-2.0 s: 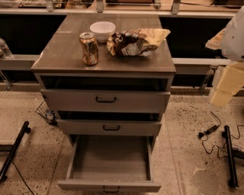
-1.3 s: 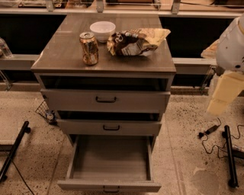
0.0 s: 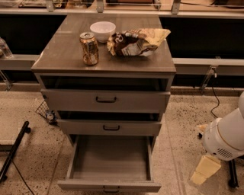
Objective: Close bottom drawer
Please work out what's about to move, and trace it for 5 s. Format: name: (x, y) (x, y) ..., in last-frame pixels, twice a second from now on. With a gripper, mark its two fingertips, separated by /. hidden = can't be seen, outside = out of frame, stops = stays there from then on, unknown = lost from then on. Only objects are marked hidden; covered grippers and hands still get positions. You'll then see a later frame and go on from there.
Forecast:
robot gripper with yellow fingers: (195, 183)/(197, 128) (193, 179)/(197, 128) (191, 175)/(197, 135) (190, 176)/(199, 140) (189, 181)/(198, 148) (188, 188)/(195, 159) (187, 193)/(190, 173) (179, 193)/(181, 180) (167, 193)/(169, 182) (166, 193)/(168, 183) (163, 193)/(165, 183)

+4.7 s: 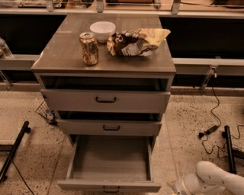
robot gripper with yellow fingers: (165, 193)/(167, 183) (161, 193)/(164, 183) (158, 193)/(159, 186) (156, 193)/(155, 191) (154, 193)/(152, 193) (147, 193)/(146, 193) (143, 193)/(142, 193) (138, 193)/(137, 193) (135, 193)/(134, 193) (132, 193)/(131, 193) (130, 193)/(129, 192)

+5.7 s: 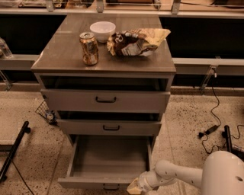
grey drawer with black handle: (111, 161) (111, 160) (111, 158) (111, 158) (111, 158) (111, 158) (111, 158) (111, 158) (111, 157) (111, 155) (111, 152)
robot gripper with yellow fingers: (128, 191)/(127, 189) (127, 188)/(127, 185) (127, 183)/(127, 181) (126, 179)/(126, 176) (125, 176)/(124, 173) (129, 181)/(128, 178) (132, 186)/(131, 183) (132, 189)/(132, 186) (130, 186)/(129, 184) (127, 182)/(126, 179) (126, 178)/(125, 175)

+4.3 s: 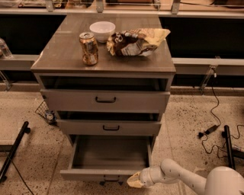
grey drawer with black handle: (111, 155) (111, 153) (111, 150) (111, 148) (111, 148) (111, 148) (111, 148) (111, 148) (112, 146) (112, 143) (112, 142)
robot gripper with yellow fingers: (128, 184)/(127, 181) (126, 179)/(125, 177) (125, 175)/(124, 172) (125, 172)/(124, 170) (128, 176)/(128, 173) (131, 179)/(130, 177) (128, 178)/(127, 175) (125, 175)/(124, 172) (124, 172)/(123, 169) (125, 166)/(124, 163) (127, 165)/(126, 163)

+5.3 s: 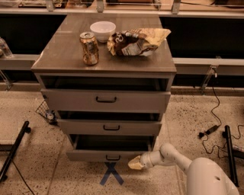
grey drawer with black handle: (112, 142) (112, 142) (112, 142) (112, 142) (112, 142) (112, 142) (112, 141) (112, 139) (112, 137) stops
robot gripper with yellow fingers: (129, 166)/(128, 164) (132, 176)/(131, 173) (131, 178)/(130, 176) (128, 174)/(127, 171) (125, 170)/(124, 167) (127, 165)/(126, 163) (128, 161)/(127, 158) (128, 157)/(127, 155) (127, 154)/(126, 152) stops

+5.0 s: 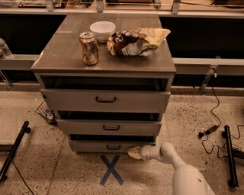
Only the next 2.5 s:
robot gripper with yellow fingers: (128, 153)/(128, 151) (131, 155)/(130, 153) (135, 156)/(133, 153) (134, 156)/(132, 153) (134, 161)/(134, 152) (135, 165)/(136, 151)

